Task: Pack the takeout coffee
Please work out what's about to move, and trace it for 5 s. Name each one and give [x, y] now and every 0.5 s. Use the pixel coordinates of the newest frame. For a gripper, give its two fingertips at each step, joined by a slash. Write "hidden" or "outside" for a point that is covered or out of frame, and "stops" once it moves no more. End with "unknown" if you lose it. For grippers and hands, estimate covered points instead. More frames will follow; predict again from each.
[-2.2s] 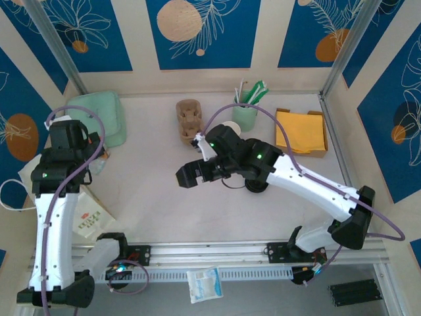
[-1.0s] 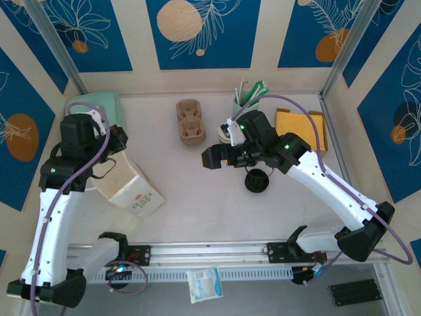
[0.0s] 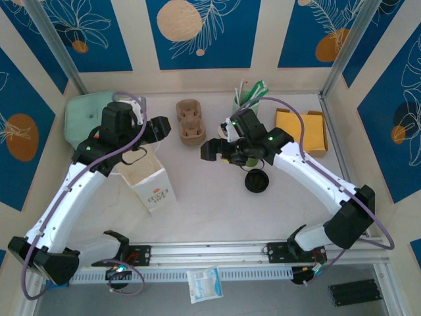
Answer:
brown pulp cup carrier: [190, 120] [190, 120] [190, 120] [190, 120] [190, 120] [189, 120] [188, 119] [187, 116] [188, 117] [198, 145] [208, 171]
robot's left gripper: [154, 127]/[168, 123] [143, 129]/[166, 126] [136, 130]/[160, 129] [136, 129]/[161, 129] [137, 129]/[161, 129] [137, 129]/[161, 129] [138, 129]/[162, 129] [138, 129]/[162, 129] [142, 128]/[165, 128] [171, 135]/[195, 141] [191, 152]/[216, 162]
robot's right gripper: [203, 156]/[224, 159] [198, 148]/[216, 156] [199, 139]/[207, 145] [199, 134]/[205, 139] [200, 132]/[204, 136] [200, 134]/[204, 136] [201, 131]/[201, 131] [197, 119]/[197, 119] [195, 115]/[195, 116] [209, 139]/[209, 139] [230, 188]/[230, 188]

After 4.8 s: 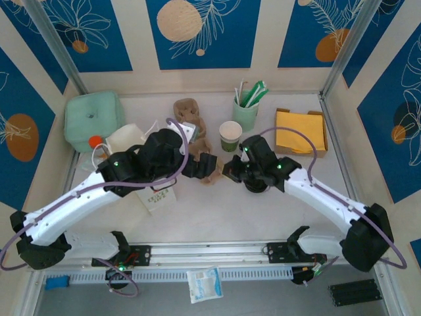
brown pulp cup carrier: [205, 161] [214, 184] [214, 185] [214, 185] [214, 185] [214, 185] [214, 185] [214, 185] [214, 185] [214, 185] [216, 181]
robot's left gripper: [188, 148]/[213, 158] [193, 156]/[219, 166] [192, 156]/[218, 166] [186, 148]/[213, 158] [174, 146]/[201, 156] [156, 149]/[184, 157] stops
robot's right gripper: [223, 172]/[223, 172] [233, 198]/[235, 199] [224, 184]/[244, 193] [224, 167]/[248, 168] [215, 180]/[237, 175] [212, 181]/[225, 176] [211, 181]/[221, 177] stops

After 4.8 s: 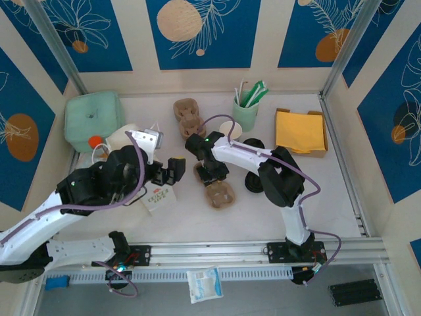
white paper bag: [141, 169] [141, 169] [141, 169] [141, 169] [168, 163] [192, 163] [205, 159] [205, 157] [205, 157] [205, 157] [201, 160]
brown pulp cup carrier: [214, 185] [217, 176] [222, 168] [230, 166] [238, 158] [243, 151] [250, 144] [256, 136] [252, 122] [207, 118] [200, 127]
robot's left gripper: [154, 150]/[182, 158] [150, 143]/[179, 151] [143, 132]/[171, 137] [160, 131]/[176, 134] [181, 126]/[182, 127] [203, 126]/[205, 126] [204, 118]/[224, 123] [176, 108]/[202, 114] [156, 127]/[178, 130] [162, 131]/[172, 132] [165, 135]/[165, 135]
robot's right gripper: [211, 184]/[218, 180] [213, 174]/[221, 171] [218, 165]/[226, 163] [227, 164]/[236, 162] [235, 157]/[243, 156] [240, 149]/[249, 148] [248, 144]/[257, 144] [254, 134]/[262, 134] [248, 120]/[257, 120] [204, 117]/[212, 116] [193, 128]/[201, 125]

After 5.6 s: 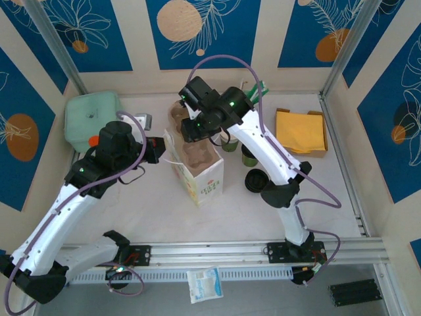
brown pulp cup carrier: [192, 137] [194, 144] [196, 152] [198, 158] [199, 165] [199, 171] [199, 175] [198, 176] [196, 175] stops
robot's left gripper: [164, 141]/[164, 141] [164, 141]/[164, 141] [163, 141]/[164, 141] [163, 141]/[164, 141] [163, 141]/[164, 141] [162, 141]/[163, 141] [162, 141]/[162, 141] [162, 142]/[162, 142] [159, 142]/[159, 142] [157, 143]/[157, 143] [154, 143]/[155, 143]
robot's right gripper: [189, 135]/[196, 133] [190, 143]/[197, 140] [191, 150]/[198, 147] [194, 157]/[200, 154] [196, 165]/[202, 162] [199, 170]/[205, 168] [198, 174]/[204, 172] [194, 176]/[207, 172] [183, 163]/[198, 158] [180, 157]/[195, 151] [182, 156]/[199, 149]

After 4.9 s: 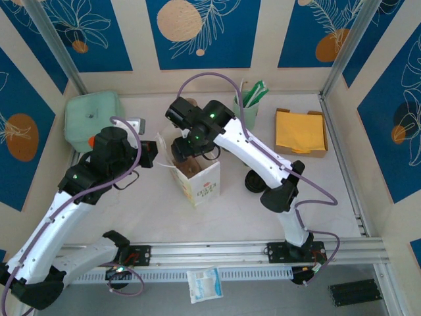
robot's left gripper: [154, 143]/[155, 143] [149, 140]/[157, 141] [141, 136]/[160, 137] [133, 126]/[159, 129] [138, 121]/[164, 124] [166, 120]/[192, 127] [175, 118]/[200, 127] stops
robot's right gripper: [182, 157]/[198, 150] [183, 155]/[202, 146] [183, 152]/[203, 143] [186, 146]/[208, 137] [218, 129]/[242, 125] [246, 139]/[268, 138] [250, 143]/[270, 142] [247, 145]/[268, 144] [246, 147]/[266, 146] [245, 148]/[262, 147] [245, 148]/[262, 147]

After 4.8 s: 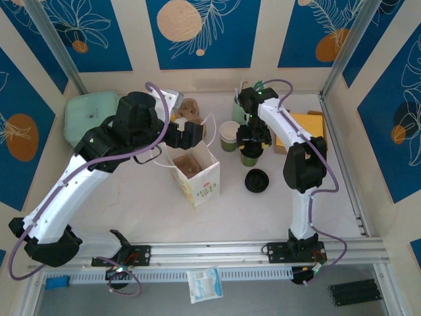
green cup with black lid: [251, 153] [251, 153] [251, 153] [251, 153] [251, 153] [251, 153] [250, 146] [244, 136] [232, 130] [221, 124] [209, 127]
robot's left gripper: [176, 118]/[201, 128] [176, 118]/[201, 128] [176, 118]/[201, 128] [176, 118]/[201, 128] [176, 119]/[201, 128] [177, 120]/[202, 129] [173, 120]/[199, 129] [161, 129]/[187, 138] [148, 134]/[176, 142] [133, 139]/[162, 145] [134, 143]/[157, 148]
robot's right gripper: [245, 148]/[262, 147] [245, 148]/[262, 147] [245, 149]/[261, 147] [244, 149]/[261, 147] [245, 149]/[261, 148] [246, 149]/[261, 147] [248, 143]/[264, 142] [242, 127]/[259, 126] [241, 120]/[260, 118] [230, 125]/[248, 121] [199, 135]/[216, 130]

